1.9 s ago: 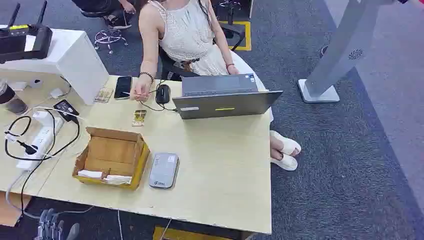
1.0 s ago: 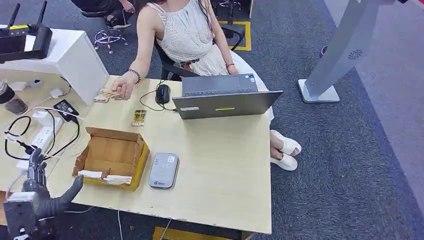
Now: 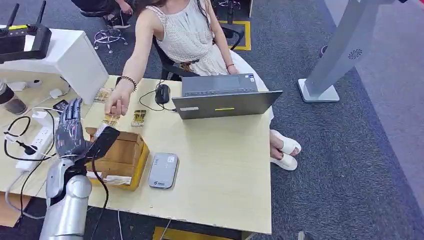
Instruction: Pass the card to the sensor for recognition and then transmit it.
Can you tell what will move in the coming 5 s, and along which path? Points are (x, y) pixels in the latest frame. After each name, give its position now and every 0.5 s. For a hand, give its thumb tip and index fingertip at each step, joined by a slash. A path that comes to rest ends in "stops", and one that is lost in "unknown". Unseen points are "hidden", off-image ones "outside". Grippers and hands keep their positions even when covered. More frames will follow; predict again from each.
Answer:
yellow printed card: (110, 120) (101, 114) (96, 104) (97, 102) (133, 103) (156, 114) (156, 127) (157, 138) (161, 151) (172, 159) (169, 148)
left robot hand: (99, 138)/(79, 99) (99, 123)/(83, 81) (96, 113)/(90, 87) (95, 106)/(93, 96) (134, 105)/(133, 96) (154, 115)/(155, 107) (155, 127)/(156, 119) (157, 138)/(158, 130) (162, 150)/(164, 142) (174, 160)/(177, 150) (171, 149)/(173, 139)
right robot hand: (278, 239)/(301, 233) (270, 236)/(292, 228) (266, 236)/(288, 227) (265, 236)/(287, 227) (271, 238)/(293, 230) (269, 236)/(292, 230) (270, 236)/(292, 230) (270, 236)/(293, 229) (270, 236)/(292, 229) (274, 239)/(297, 233) outside
human hand on the left: (108, 112)/(118, 115) (102, 104)/(111, 106) (93, 94)/(102, 98) (98, 93)/(105, 95) (113, 68)/(115, 75) (135, 70)/(133, 78) (157, 81)/(153, 89) (168, 85)/(162, 93) (171, 87)/(164, 94) stops

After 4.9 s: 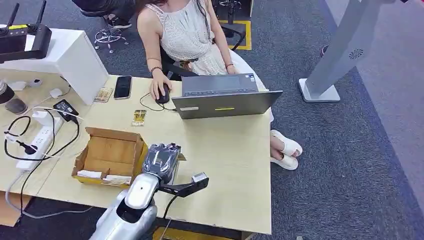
yellow printed card: (174, 156) (149, 115) (131, 77) (128, 70) (132, 79) (136, 90) (139, 100) (132, 117) (116, 155) (106, 178) (113, 180)
left robot hand: (176, 157)/(178, 147) (149, 116)/(150, 107) (130, 78)/(129, 68) (121, 77)/(118, 53) (124, 96)/(120, 64) (130, 117)/(125, 80) (134, 136)/(129, 94) (129, 150)/(125, 108) (124, 171)/(122, 131) (120, 185)/(121, 146) (117, 190)/(119, 151)
right robot hand: outside (270, 239)/(293, 233) (263, 236)/(284, 228) (261, 235)/(282, 226) outside outside outside outside outside outside outside
human hand on the left: (171, 88)/(164, 95) (171, 88)/(164, 95) (134, 105)/(130, 117) (122, 79)/(126, 85) (128, 77)/(131, 82) (136, 85)/(137, 90) (143, 93)/(140, 99) (139, 112)/(130, 120) (114, 148)/(108, 155) (97, 169)/(91, 176) (125, 80)/(122, 89)
human hand on the right: (231, 76)/(236, 78) (231, 76)/(236, 78) (231, 76)/(236, 78) (231, 76)/(236, 78) (230, 76)/(236, 78) (230, 76)/(235, 78) (230, 76)/(235, 78) (227, 78)/(232, 80) (223, 81)/(228, 85) stops

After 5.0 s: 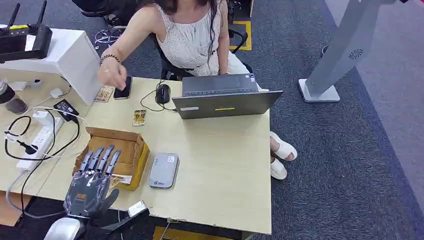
left robot hand: (117, 190)/(119, 151) (115, 200)/(117, 160) (112, 196)/(112, 157) (109, 193)/(108, 154) (109, 192)/(108, 153) (110, 192)/(107, 152) (110, 192)/(108, 152) (108, 192)/(107, 152) (105, 192)/(104, 153) (103, 190)/(100, 151) (103, 188)/(98, 149)
human hand on the left: (125, 80)/(122, 89) (166, 71)/(164, 78) (155, 92)/(147, 103) (142, 112)/(129, 125) (125, 129)/(113, 140) (107, 146)/(98, 156) (103, 109)/(95, 118) (144, 84)/(138, 91) (158, 77)/(153, 82) stops
human hand on the right: (222, 82)/(227, 86) (225, 78)/(231, 80) (224, 79)/(230, 82) (224, 80)/(229, 84) (223, 82)/(228, 85) (222, 83)/(227, 87) (221, 84)/(226, 88) (225, 79)/(230, 82) (228, 76)/(233, 79) (227, 63)/(235, 66) (219, 27)/(225, 28)

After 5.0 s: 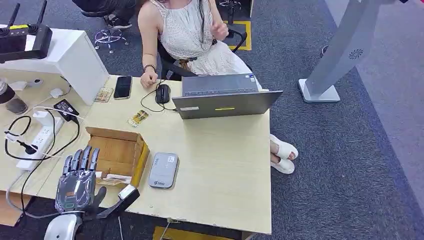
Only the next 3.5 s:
yellow printed card: (110, 180) (110, 180) (110, 180) (112, 177) (111, 175) (106, 158) (100, 113) (95, 63)
left robot hand: (103, 188)/(98, 149) (107, 186)/(101, 148) (109, 184)/(104, 149) (106, 181)/(107, 165) (104, 178)/(105, 166) (99, 162)/(98, 150) (84, 127)/(72, 102) (66, 87)/(41, 47)
human hand on the left: (156, 78)/(152, 84) (157, 78)/(153, 84) (157, 78)/(153, 84) (157, 78)/(153, 84) (156, 79)/(153, 84) (139, 83)/(145, 91) (117, 72)/(118, 80) (95, 57)/(88, 63)
human hand on the right: (219, 27)/(225, 28) outside outside outside (223, 44)/(230, 46) (228, 70)/(234, 72) (229, 77)/(235, 78) (229, 77)/(235, 79)

